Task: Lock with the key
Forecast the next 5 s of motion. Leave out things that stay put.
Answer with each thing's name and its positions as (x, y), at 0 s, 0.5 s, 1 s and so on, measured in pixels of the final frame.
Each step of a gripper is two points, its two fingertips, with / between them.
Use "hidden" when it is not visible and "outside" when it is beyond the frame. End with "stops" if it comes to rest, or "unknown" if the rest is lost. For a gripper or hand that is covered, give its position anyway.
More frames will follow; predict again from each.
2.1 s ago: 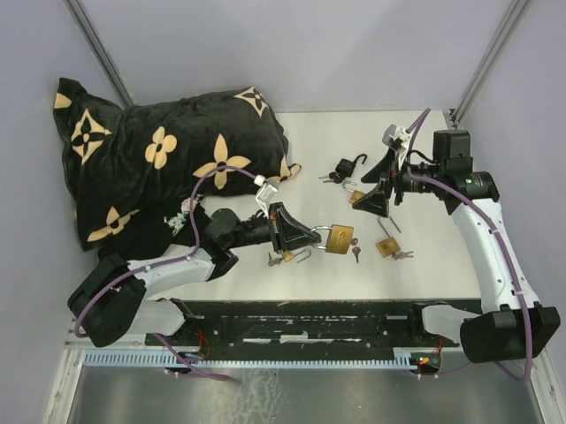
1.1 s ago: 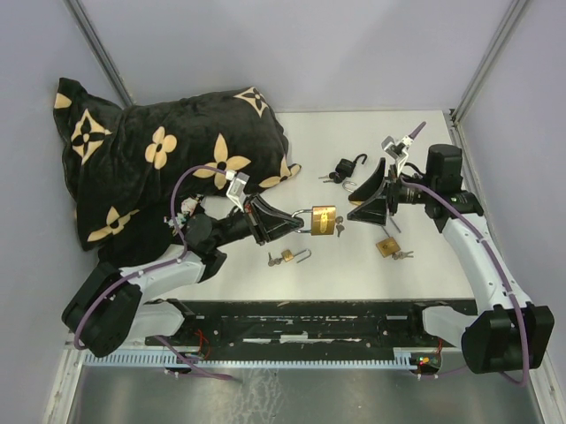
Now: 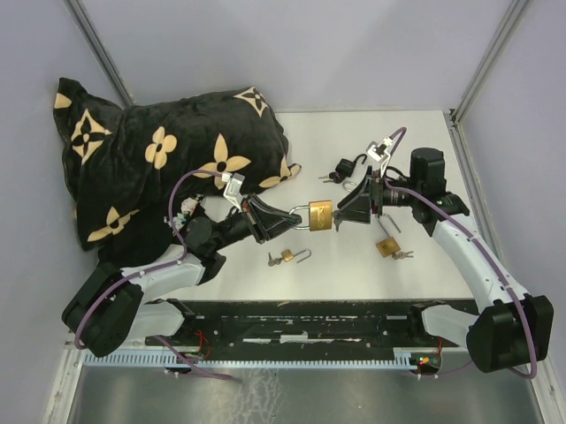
large brass padlock: (314, 216) (315, 217) (315, 218) (313, 217) (295, 210) (277, 215) (254, 217) (235, 220) (230, 226) stops
silver keys of large padlock: (337, 222) (336, 222) (338, 224) (338, 225) (336, 221) (333, 216) (299, 212) (272, 209) stops
robot's left gripper: (301, 217)/(301, 217) (302, 218)/(302, 218) (302, 219)/(302, 219) (301, 218)/(301, 218) (282, 209)/(282, 209) (264, 218)/(264, 218) (239, 225)/(239, 225) (227, 213)/(231, 209) (203, 218)/(218, 207) (222, 216)/(236, 212) (278, 235)/(299, 245)
robot's right gripper: (335, 215)/(339, 205) (335, 214)/(336, 209) (335, 214)/(335, 212) (335, 215)/(335, 215) (336, 214)/(336, 214) (337, 208)/(337, 208) (289, 198)/(289, 198) (270, 201)/(270, 201) (264, 202)/(275, 199) (299, 199)/(306, 186) (344, 221)/(350, 208)

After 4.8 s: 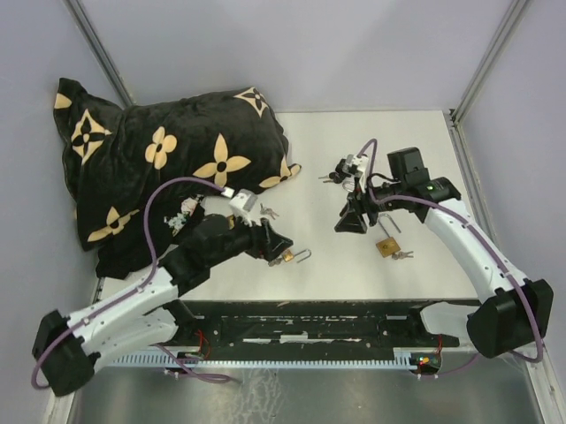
small brass padlock: (295, 255) (295, 255) (295, 255) (295, 255) (295, 255) (297, 256) (301, 256) (312, 255) (322, 256) stops
silver keys of small padlock: (274, 260) (274, 260) (274, 260) (274, 260) (274, 260) (276, 261) (280, 263) (293, 266) (301, 268) stops
robot's left gripper: (271, 232)/(290, 240) (274, 243)/(293, 261) (282, 243)/(294, 257) (282, 247)/(291, 258) (283, 250)/(290, 259) (286, 252)/(291, 258) (292, 254)/(296, 260) (305, 255)/(307, 260) (314, 256)/(315, 261) stops
robot's right gripper: (335, 228)/(340, 214) (347, 218)/(354, 207) (347, 218)/(354, 208) (347, 219)/(354, 209) (347, 220)/(354, 210) (347, 220)/(354, 210) (347, 224)/(353, 212) (354, 260)/(349, 228) (341, 262)/(335, 235) (333, 257)/(330, 244) (331, 253)/(331, 253)

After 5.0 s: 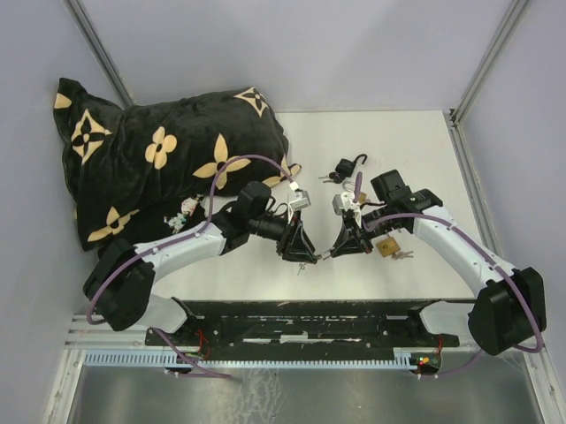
small brass padlock: (322, 255) (321, 249) (321, 248) (322, 248) (322, 248) (322, 248) (322, 248) (330, 246) stops
silver keys of small padlock: (302, 267) (304, 263) (302, 258) (302, 258) (302, 258) (302, 258) hidden hidden hidden (317, 269) (319, 263)
robot's left gripper: (314, 251)/(316, 261) (284, 226)/(296, 251) (295, 234)/(304, 262) (307, 237)/(316, 268) (312, 240)/(319, 262) (315, 242)/(320, 256) (318, 250)/(318, 252) (324, 252)/(324, 253) (325, 252)/(325, 253) (324, 257)/(325, 257) (305, 236)/(309, 252)
robot's right gripper: (331, 253)/(331, 253) (332, 245)/(332, 245) (332, 244)/(332, 244) (333, 245)/(333, 245) (333, 246)/(333, 246) (333, 246)/(333, 246) (333, 246)/(333, 246) (335, 245)/(335, 245) (331, 244)/(331, 244) (322, 243)/(322, 243) (330, 241)/(330, 241)

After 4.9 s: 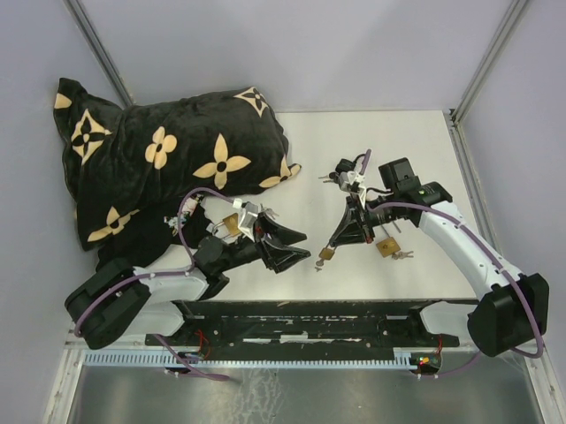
small brass padlock: (330, 249) (331, 242) (331, 237) (331, 237) (331, 237) (331, 237) (331, 237) (331, 237) (332, 235) (331, 231) (329, 230)
silver keys of small padlock: (319, 265) (319, 257) (318, 253) (317, 253) (317, 255) (318, 253) (318, 254) (320, 255) (315, 260) (305, 268) (297, 270)
robot's left gripper: (306, 236)/(310, 251) (306, 241)/(310, 256) (313, 242)/(316, 252) (323, 243)/(324, 247) (323, 246)/(324, 249) (322, 249)/(323, 252) (321, 249)/(323, 252) (322, 249)/(323, 251) (318, 252)/(318, 252) (306, 266)/(306, 266) (296, 266)/(296, 266)
robot's right gripper: (330, 242)/(330, 242) (333, 230)/(333, 230) (334, 227)/(334, 227) (334, 228)/(334, 228) (334, 228)/(334, 228) (334, 228)/(334, 228) (334, 228)/(334, 228) (334, 228)/(334, 228) (334, 229)/(334, 229) (335, 223)/(335, 223) (334, 221)/(334, 221)

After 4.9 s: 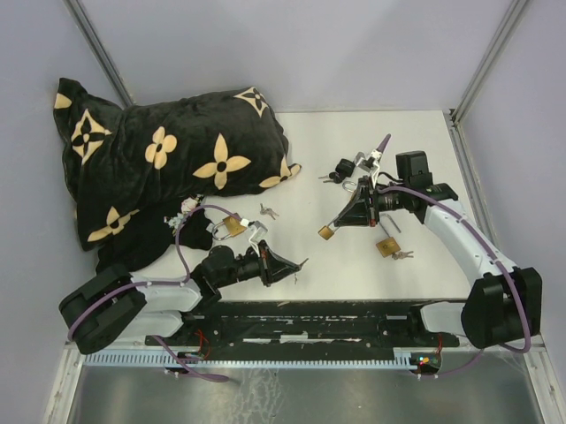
small brass padlock: (330, 230) (325, 232) (318, 245) (311, 246) (303, 244) stops
silver keys of small padlock: (299, 269) (289, 270) stops
robot's left gripper: (298, 266)/(298, 266) (287, 270)/(287, 270) (287, 269)/(287, 269) (269, 242)/(281, 246) (250, 239)/(267, 245) (254, 235)/(266, 242) (258, 237)/(269, 243) stops
robot's right gripper: (335, 221)/(335, 221) (329, 225)/(329, 225) (320, 238)/(320, 238) (312, 239)/(312, 239) (303, 237)/(311, 236) (338, 208)/(347, 197) (355, 213)/(366, 197) (356, 169)/(375, 165) (358, 155)/(371, 160) (362, 156)/(369, 160) (363, 153)/(364, 154)

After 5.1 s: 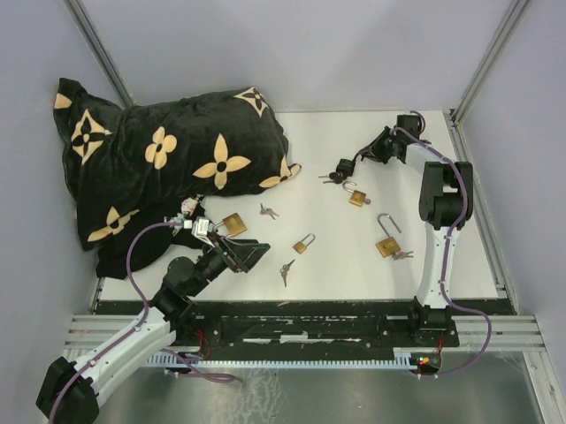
black padlock with keys: (345, 169) (345, 164) (353, 147) (352, 155) (349, 168) (347, 180) (342, 186) (336, 191) (332, 198) (328, 207) (325, 215)
robot's left gripper: (257, 240)/(268, 244) (258, 241)/(268, 244) (260, 235)/(269, 241) (266, 228)/(274, 238) (272, 223)/(279, 234) (276, 221)/(282, 231) (284, 211)/(292, 226) (306, 210)/(313, 224) (314, 196)/(319, 213) (331, 207)/(327, 218) (328, 216)/(325, 224)
robot's right gripper: (363, 153)/(364, 154) (360, 144)/(361, 145) (367, 114)/(368, 115) (366, 130)/(367, 130) (359, 148)/(360, 149) (358, 154)/(358, 155) (356, 156)/(356, 157) (344, 164)/(345, 164) (330, 176)/(330, 176) (325, 182)/(325, 182) (326, 185)/(326, 184)

